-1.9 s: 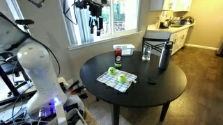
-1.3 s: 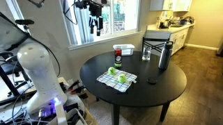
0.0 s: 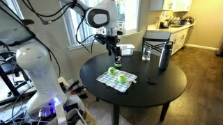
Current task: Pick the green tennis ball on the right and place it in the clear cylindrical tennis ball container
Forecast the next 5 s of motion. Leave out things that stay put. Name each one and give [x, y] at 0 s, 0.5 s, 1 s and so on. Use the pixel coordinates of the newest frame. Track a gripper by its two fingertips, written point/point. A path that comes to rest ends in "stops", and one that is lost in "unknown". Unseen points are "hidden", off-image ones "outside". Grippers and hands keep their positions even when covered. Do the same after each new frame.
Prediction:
green tennis ball: [122, 78] [122, 78] [122, 78] [122, 78] [124, 78] [125, 77] [125, 77] [127, 77] [127, 76] [128, 76] [129, 76]
gripper: [116, 60]/[110, 56] [121, 68]/[115, 63] [123, 71]/[117, 66] [122, 72]/[117, 67] [119, 80]/[114, 74] [122, 79]/[117, 74] [125, 80]/[119, 76] [130, 80]/[123, 76] [129, 81]/[123, 76] [131, 83]/[125, 77] [131, 80]/[126, 74]

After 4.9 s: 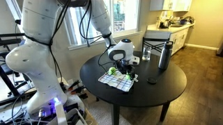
green tennis ball: [129, 76] [130, 76] [130, 76] [131, 70] [131, 61] [129, 53] [126, 47] [125, 44] [121, 44] [119, 44] [117, 44]
gripper: [131, 80]/[126, 74] [132, 80]/[127, 75] [133, 79]/[128, 75] [134, 74]/[130, 71] [133, 65]/[128, 64] [133, 54]/[128, 53] [130, 49]/[125, 49] [128, 46]/[123, 46] [124, 46]/[120, 46] [122, 46]/[118, 46] [121, 46]/[116, 46]

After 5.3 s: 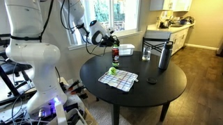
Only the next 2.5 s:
green tennis ball: [115, 45] [114, 46] [113, 48] [114, 54] [114, 58] [114, 58]
gripper: [119, 46]/[114, 46] [117, 46]/[112, 46] [118, 46]/[111, 47] [118, 44]/[111, 44] stops

